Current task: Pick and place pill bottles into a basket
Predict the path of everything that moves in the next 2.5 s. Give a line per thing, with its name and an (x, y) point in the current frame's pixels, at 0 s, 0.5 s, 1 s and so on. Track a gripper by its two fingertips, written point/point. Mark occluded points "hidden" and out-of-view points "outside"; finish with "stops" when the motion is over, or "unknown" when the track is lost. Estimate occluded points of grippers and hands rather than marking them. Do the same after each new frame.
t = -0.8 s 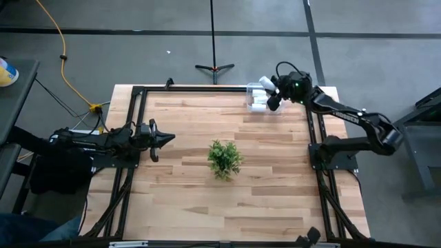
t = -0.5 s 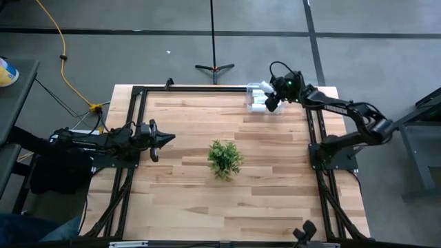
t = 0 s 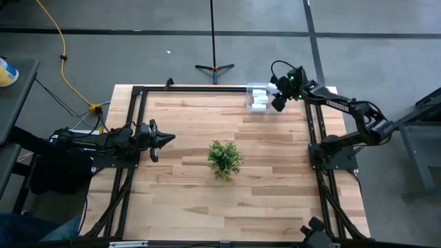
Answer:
robot's right gripper: (272, 94)/(276, 89) (277, 97)/(280, 91) (277, 97)/(281, 89) (271, 97)/(275, 91) (256, 115)/(256, 115) (272, 137)/(272, 136)

